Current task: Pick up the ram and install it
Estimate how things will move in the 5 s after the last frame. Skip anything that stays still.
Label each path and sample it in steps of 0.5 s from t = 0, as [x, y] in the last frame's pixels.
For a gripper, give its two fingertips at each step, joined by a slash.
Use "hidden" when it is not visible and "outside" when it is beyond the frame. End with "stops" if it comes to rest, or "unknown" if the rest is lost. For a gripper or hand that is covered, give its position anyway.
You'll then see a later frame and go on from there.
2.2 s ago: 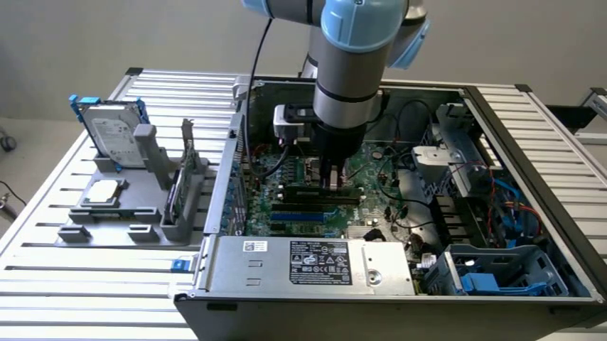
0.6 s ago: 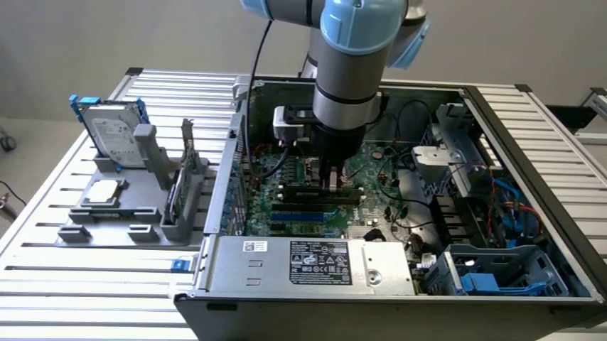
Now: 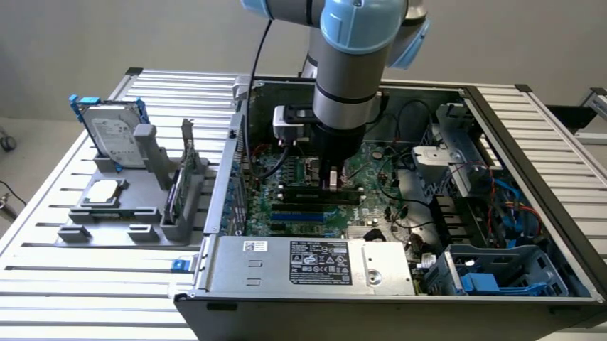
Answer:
gripper: [324, 189]/[324, 196] [324, 184]/[324, 192] [325, 177]/[325, 186] [325, 179]/[325, 180] [325, 180]/[325, 180] [325, 179]/[325, 180] [325, 179]/[325, 180] [323, 181]/[323, 181] stops

